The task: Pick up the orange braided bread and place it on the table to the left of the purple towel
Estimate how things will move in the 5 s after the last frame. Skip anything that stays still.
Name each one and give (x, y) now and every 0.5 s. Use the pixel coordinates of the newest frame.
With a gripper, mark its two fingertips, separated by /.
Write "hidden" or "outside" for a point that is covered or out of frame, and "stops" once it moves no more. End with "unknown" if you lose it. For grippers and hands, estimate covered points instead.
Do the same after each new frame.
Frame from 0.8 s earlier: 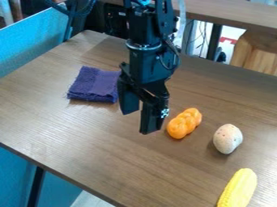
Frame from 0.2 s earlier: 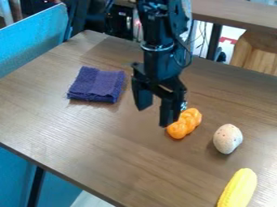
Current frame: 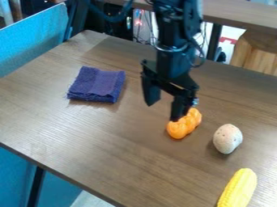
orange braided bread: (184, 124) (184, 124) (184, 124) (183, 123) (156, 118) (123, 113) (61, 107) (18, 101) (20, 107) (29, 115) (36, 117)
black robot gripper: (151, 105)/(174, 121) (170, 110)/(196, 124) (172, 113)/(198, 127) (170, 119)/(195, 133) (144, 114)/(169, 130) (112, 106)/(137, 124) (54, 103)/(75, 116) (13, 99)/(32, 108) (13, 106)/(33, 115) (22, 110)/(43, 119) (61, 85)/(83, 95)

